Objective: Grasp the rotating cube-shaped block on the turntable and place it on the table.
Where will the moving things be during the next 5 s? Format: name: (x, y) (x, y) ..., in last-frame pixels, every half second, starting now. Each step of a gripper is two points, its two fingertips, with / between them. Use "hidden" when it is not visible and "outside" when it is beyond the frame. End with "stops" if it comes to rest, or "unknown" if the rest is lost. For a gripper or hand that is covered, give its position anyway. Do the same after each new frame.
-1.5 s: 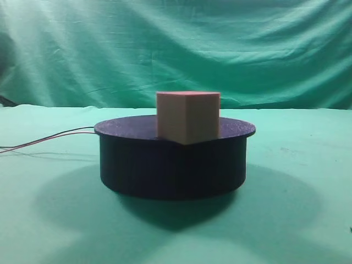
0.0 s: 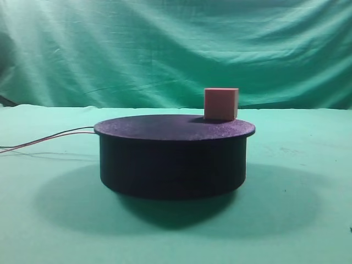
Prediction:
pink cube block: (221, 104) (184, 103) (148, 103) (119, 105) (106, 109) (135, 85) (191, 35) (262, 68) (345, 156) (347, 162) (347, 162)
black robot gripper: outside outside (193, 4)/(231, 25) (137, 15)/(208, 42) (91, 55)/(184, 74) (115, 70)/(193, 73) (169, 36)/(221, 34) (239, 71)/(277, 67) (319, 150)/(351, 150) (333, 92)/(351, 95) outside

